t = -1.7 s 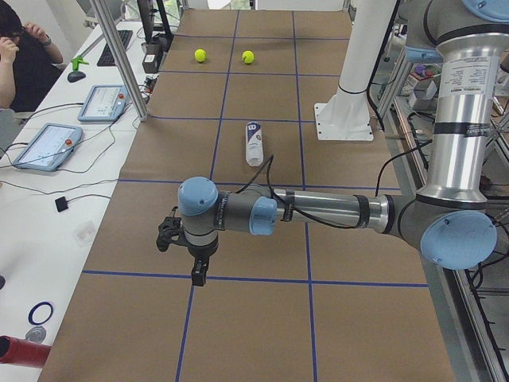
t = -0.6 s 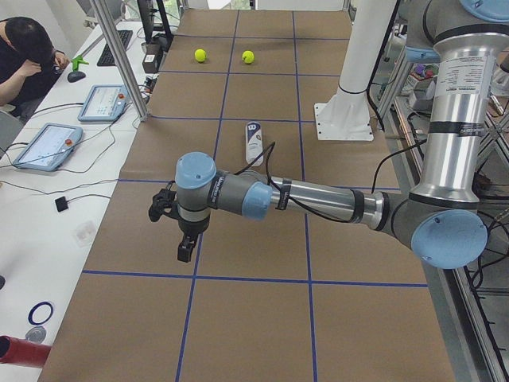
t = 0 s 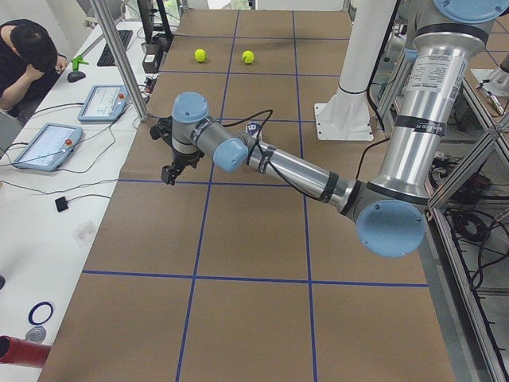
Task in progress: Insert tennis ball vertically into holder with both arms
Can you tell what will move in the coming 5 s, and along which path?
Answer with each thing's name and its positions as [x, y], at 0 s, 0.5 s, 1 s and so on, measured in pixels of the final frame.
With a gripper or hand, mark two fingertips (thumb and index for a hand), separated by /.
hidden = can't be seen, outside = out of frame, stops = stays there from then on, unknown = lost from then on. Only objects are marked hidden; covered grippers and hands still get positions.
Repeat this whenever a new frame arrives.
hand on the left: [38, 68]/[44, 72] [38, 68]/[43, 72] [37, 67]/[42, 72] [36, 67]/[41, 72] [34, 66]/[39, 72] [34, 67]/[39, 72] [34, 67]/[40, 73] [34, 69]/[40, 74] [35, 80]/[40, 85] [35, 92]/[40, 96] [36, 101]/[41, 105]
hand on the right: [56, 64]/[59, 71] [56, 64]/[59, 70] [56, 64]/[59, 70] [56, 64]/[59, 70] [56, 64]/[60, 70] [56, 64]/[59, 70] [56, 64]/[59, 70] [55, 64]/[58, 70] [51, 65]/[52, 71] [46, 66]/[47, 72] [42, 67]/[42, 72]
robot's left gripper: [172, 186]/[192, 171] [180, 153]/[202, 145] [204, 124]/[224, 121] [224, 108]/[243, 105] [234, 114]/[253, 114] [240, 119]/[258, 120] [241, 123]/[259, 124] stops

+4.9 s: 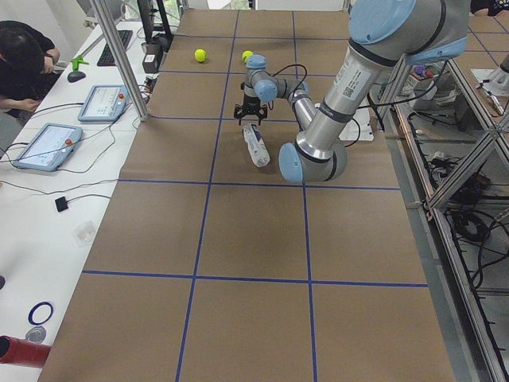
clear tennis ball can: [256, 145] [256, 145] [256, 145] [256, 145] [256, 145] [256, 145] [254, 139] [251, 129] [248, 119] [242, 111] [235, 104]
hand on the right: [43, 67]/[42, 72] [40, 67]/[40, 73] [37, 67]/[38, 73] [36, 67]/[37, 73] [36, 66]/[37, 73] [36, 66]/[37, 73] [39, 67]/[41, 73] [43, 68]/[47, 73] [47, 69]/[53, 74] stops
robot's left gripper: [241, 125]/[259, 125] [241, 128]/[259, 128] [241, 129]/[259, 128] [242, 130]/[260, 129] [242, 129]/[260, 128] [242, 130]/[260, 128] [242, 131]/[259, 130] [243, 131]/[258, 130] [236, 107]/[251, 107] [221, 76]/[236, 74] [208, 73]/[222, 66]

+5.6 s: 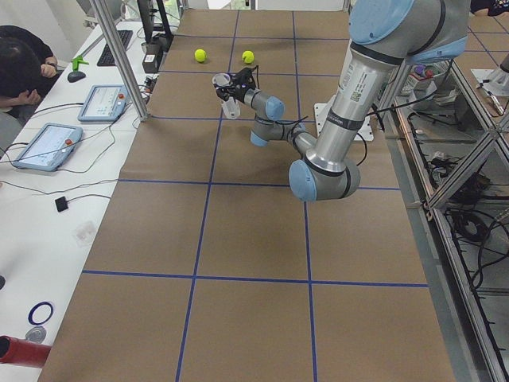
clear tennis ball can: [227, 96] [231, 101] [231, 104] [231, 105] [233, 105] [234, 107] [236, 109] stops
hand on the left: [35, 92]/[41, 99] [37, 97]/[42, 100] [37, 96]/[43, 99] [33, 94]/[39, 98] [27, 93]/[32, 97] [27, 93]/[32, 97] [29, 93]/[34, 98] [34, 91]/[39, 96] [40, 89]/[46, 92] [44, 88]/[50, 90] [44, 88]/[51, 90]
hand on the right: [42, 72]/[48, 77] [39, 76]/[43, 82] [36, 85]/[38, 91] [29, 89]/[32, 96] [20, 91]/[26, 98] [20, 93]/[26, 100] [23, 94]/[29, 102] [19, 92]/[24, 100] [11, 88]/[15, 96] [6, 86]/[10, 93] outside
robot's left gripper: [216, 85]/[228, 77] [221, 89]/[233, 82] [221, 91]/[233, 83] [221, 92]/[233, 85] [223, 92]/[235, 85] [224, 92]/[236, 85] [224, 93]/[237, 86] [224, 92]/[239, 84] [225, 77]/[241, 68] [216, 76]/[232, 67] [201, 104]/[217, 93]
robot's right gripper: [249, 8]/[249, 2] [249, 8]/[249, 2] [249, 8]/[249, 2] [249, 8]/[249, 2] [249, 8]/[249, 2] [249, 8]/[249, 2] [249, 8]/[249, 2] [249, 8]/[249, 2] [249, 8]/[249, 2] [246, 5]/outside [238, 5]/[238, 0]

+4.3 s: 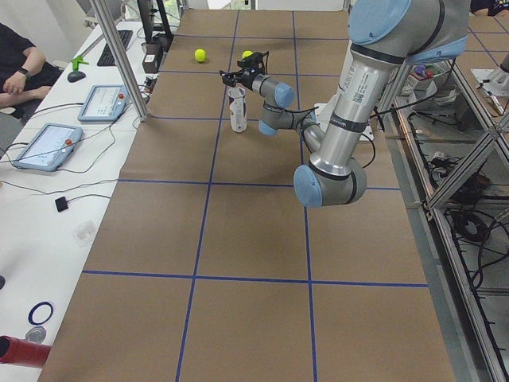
yellow tennis ball: [248, 57] [248, 57] [248, 57] [248, 57] [248, 57] [248, 57] [248, 57] [248, 57] [243, 54] [237, 51] [231, 46]
hand on the right: [6, 86]/[10, 93] outside outside outside outside [26, 97]/[32, 105] stops
robot's left gripper: [222, 72]/[237, 64] [207, 93]/[222, 83] [200, 123]/[215, 110] [201, 132]/[216, 119] [200, 134]/[215, 121] [200, 136]/[215, 123] [200, 137]/[215, 124] [200, 137]/[215, 124] [200, 138]/[215, 124] [201, 138]/[215, 125] [210, 138]/[224, 126]
robot's right gripper: [248, 6]/[248, 0] [240, 3]/outside [238, 12]/[239, 9] [241, 37]/[241, 32] [244, 53]/[244, 46] [245, 56]/[244, 48] [248, 59]/[246, 52] [250, 61]/[248, 54] [250, 62]/[248, 56] [244, 56]/[242, 52] [232, 50]/[230, 45]

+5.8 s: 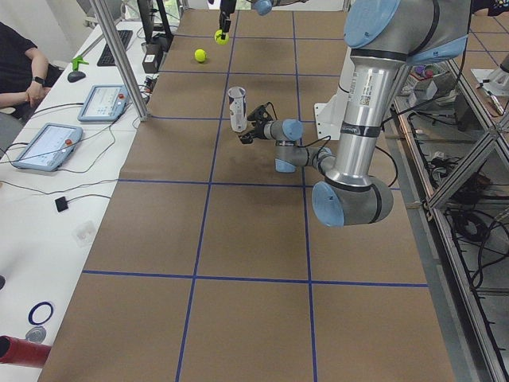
yellow tennis ball: [221, 37] [219, 36] [217, 36] [217, 37] [217, 38] [217, 38] [217, 39] [217, 41] [217, 42] [217, 44] [218, 48]
robot's left gripper: [238, 137]/[251, 125] [245, 128]/[258, 118] [245, 126]/[257, 117] [242, 123]/[254, 114] [238, 122]/[250, 112] [236, 119]/[249, 110] [232, 119]/[244, 110] [230, 120]/[242, 111] stops
robot's right gripper: [224, 41]/[222, 37] [220, 40]/[218, 35] [219, 40]/[217, 35] [219, 41]/[217, 37] [219, 42]/[217, 38] [219, 43]/[217, 38] [219, 43]/[217, 39] [219, 43]/[217, 39] [219, 45]/[217, 41] [218, 48]/[217, 45] [218, 48]/[216, 46]

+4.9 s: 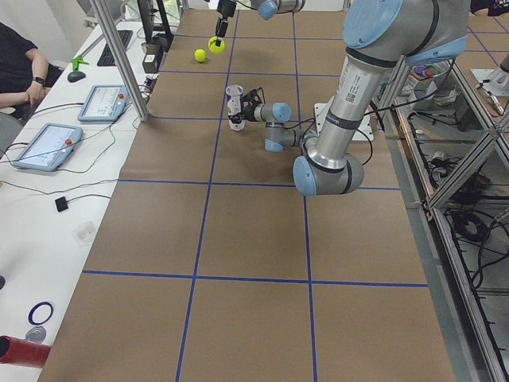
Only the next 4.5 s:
yellow tennis ball: [216, 45] [224, 58] [231, 71] [232, 77] [233, 83] [234, 90] [235, 102] [236, 113] [236, 123] [236, 123]
robot's right gripper: [217, 48]/[216, 45] [225, 59]/[222, 57] [233, 75]/[230, 71] [233, 82]/[230, 78] [232, 84]/[229, 79] [232, 83]/[228, 76] [232, 82]/[229, 76] [233, 81]/[229, 75] [228, 77]/[225, 72] [212, 60]/[210, 54]

